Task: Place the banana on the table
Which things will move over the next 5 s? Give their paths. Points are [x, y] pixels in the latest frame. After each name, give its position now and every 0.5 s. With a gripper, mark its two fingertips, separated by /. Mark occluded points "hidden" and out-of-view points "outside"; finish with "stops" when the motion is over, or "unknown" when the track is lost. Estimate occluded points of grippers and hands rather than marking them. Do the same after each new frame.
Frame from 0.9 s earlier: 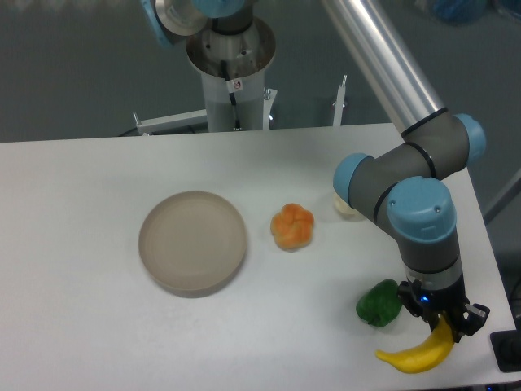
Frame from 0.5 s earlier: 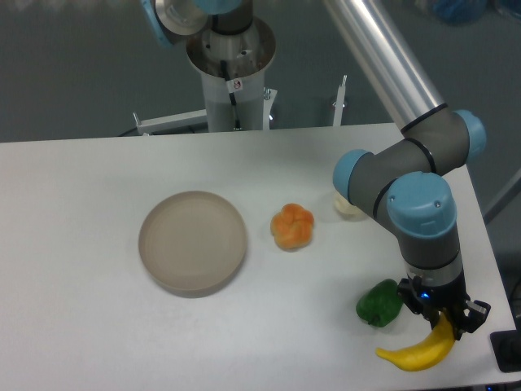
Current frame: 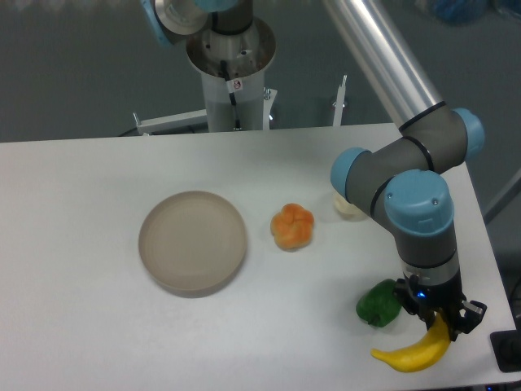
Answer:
yellow banana: [432, 335] [398, 330] [330, 338] [308, 318] [293, 308] [287, 311] stops
gripper: [454, 337]/[435, 329] [428, 323]/[409, 317] [350, 338]/[332, 332] [320, 312]/[305, 304] [309, 307]/[294, 300] [302, 309]/[287, 303] [302, 309]/[287, 303] [303, 310]/[286, 303] [319, 314]/[281, 298] [348, 314]/[303, 300] [440, 307]/[389, 291]

